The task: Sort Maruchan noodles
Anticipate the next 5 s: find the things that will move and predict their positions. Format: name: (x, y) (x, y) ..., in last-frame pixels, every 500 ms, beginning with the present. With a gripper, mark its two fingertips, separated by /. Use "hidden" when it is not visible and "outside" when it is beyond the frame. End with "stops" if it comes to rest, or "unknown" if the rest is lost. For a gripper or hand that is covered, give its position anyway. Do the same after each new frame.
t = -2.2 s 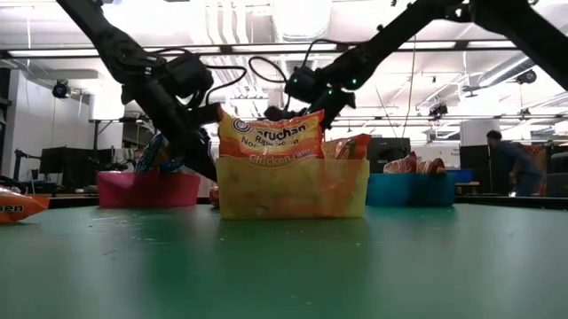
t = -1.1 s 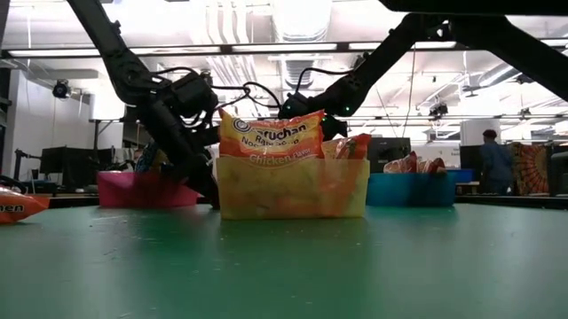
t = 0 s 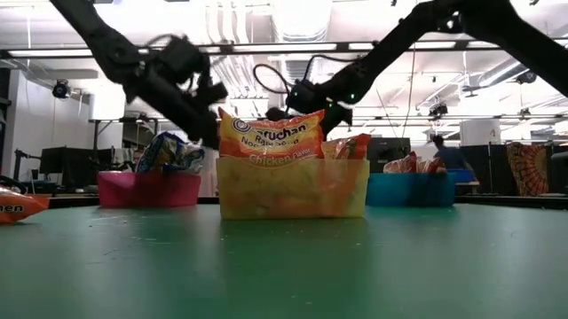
red snack packet: hidden (313, 144) (381, 141) (394, 156) (387, 166) (372, 169) (367, 171) stops
robot's left gripper: (237, 155)/(238, 156) (230, 91)/(231, 91) (227, 85)/(229, 85) (226, 88)/(228, 88) (226, 89)/(227, 89) (226, 89)/(227, 89) (225, 90)/(227, 90) (221, 88)/(221, 85) (173, 106)/(172, 102) (14, 125)/(11, 119) outside
robot's right gripper: (266, 171)/(266, 171) (306, 133)/(306, 133) (391, 125)/(391, 125) (399, 144)/(399, 144) (389, 157)/(390, 156) (364, 158)/(371, 158) (357, 158)/(357, 158) (351, 126)/(351, 126) (329, 94)/(329, 94) (334, 75)/(334, 75) (346, 66)/(346, 66)

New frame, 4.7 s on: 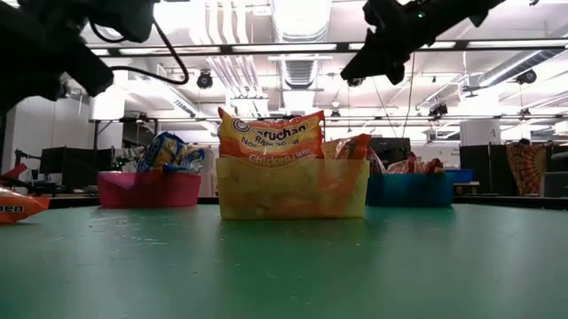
orange Maruchan chicken ramen packet: (14, 206) (14, 206) (18, 206) (26, 207) (36, 206) (55, 206) (64, 206) stops
robot's left gripper: outside outside outside (37, 168)/(20, 165) outside (98, 172)/(87, 174) (101, 155)/(88, 159) (120, 180)/(108, 185) (113, 170)/(100, 175) (92, 182)/(85, 185) (98, 184)/(92, 187)
robot's right gripper: (341, 76)/(341, 76) (347, 65)/(347, 65) (347, 65)/(347, 65) (347, 66)/(347, 66) (348, 68)/(348, 68) (348, 68)/(348, 68) (350, 73)/(350, 73) (351, 73)/(351, 73) (354, 58)/(354, 58) (365, 34)/(365, 34) (383, 23)/(383, 23)

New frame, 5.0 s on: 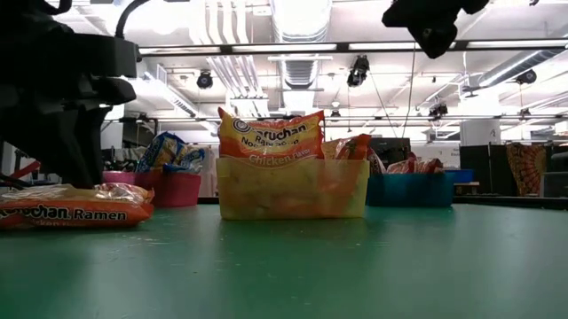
orange Maruchan chicken ramen packet: (67, 206) (92, 206) (106, 209) (119, 212) (114, 211) (109, 211) (105, 210) (104, 208) stops
robot's left gripper: (98, 184)/(92, 187) (128, 201)/(123, 205) (150, 181)/(143, 185) (92, 176)/(82, 180) (78, 200)/(67, 205) (75, 215)/(65, 220) (76, 224)/(66, 229) stops
robot's right gripper: (383, 23)/(383, 23) (375, 14)/(375, 14) (372, 84)/(372, 84) (346, 157)/(346, 157) (282, 163)/(288, 169) (229, 150)/(271, 189) (189, 165)/(236, 211) (151, 173)/(203, 216) (144, 170)/(185, 205) (153, 178)/(180, 200) (158, 183)/(175, 196)

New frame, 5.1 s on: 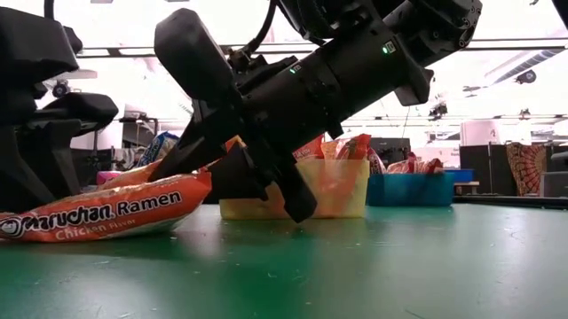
orange Maruchan chicken ramen packet: (101, 206) (104, 197) (108, 195) (106, 126) hidden (275, 21) (282, 46) (290, 58) (290, 77) (287, 98) (288, 130)
robot's left gripper: (77, 219)/(66, 224) (68, 117)/(56, 119) (104, 22)/(96, 20) (113, 0)/outside outside outside (180, 36)/(178, 36) (217, 74)/(216, 75) (229, 111)/(229, 112) (235, 114)/(234, 115) (235, 109)/(233, 110)
robot's right gripper: (160, 184)/(173, 195) (160, 173)/(168, 179) (161, 167)/(165, 171) (155, 102)/(160, 107) outside outside (288, 33)/(288, 33) (296, 39)/(296, 39) (295, 47)/(295, 47) (290, 68)/(290, 68) (290, 109)/(289, 109)

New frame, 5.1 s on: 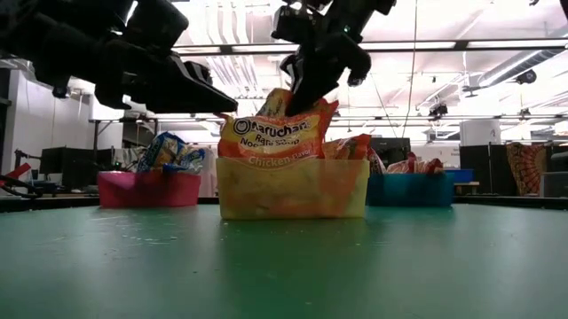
orange Maruchan chicken ramen packet: (288, 136) (284, 139) (283, 137) (282, 137) (281, 138) (280, 138) (277, 140) (274, 139) (272, 141) stops
robot's left gripper: (236, 107)/(234, 107) (233, 50)/(232, 49) (242, 66)/(240, 59) (256, 83)/(257, 76) (258, 87)/(258, 84) (256, 93)/(256, 93) (254, 99)/(254, 99) (249, 95)/(249, 95) (246, 97)/(246, 97) (231, 99)/(231, 99) (228, 80)/(228, 80)
robot's right gripper: (289, 115)/(288, 115) (280, 115)/(277, 115) (275, 110)/(271, 111) (271, 105)/(266, 105) (273, 99)/(267, 99) (294, 58)/(291, 61) (305, 77)/(303, 80) (305, 93)/(304, 95) (300, 108)/(300, 108) (301, 116)/(301, 116) (299, 114)/(299, 114)

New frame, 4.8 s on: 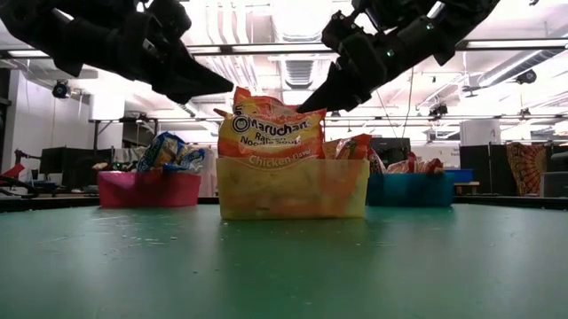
robot's left gripper: (231, 88)/(231, 88) (223, 77)/(223, 77) (210, 77)/(210, 77) (178, 30)/(178, 30) (120, 35)/(120, 35) outside outside outside outside outside outside
robot's right gripper: (298, 113)/(298, 113) (300, 106)/(301, 109) (320, 61)/(319, 70) (331, 28)/(325, 38) (336, 34)/(329, 42) (338, 31)/(330, 39) (340, 31)/(332, 40) (348, 21)/(338, 31) stops

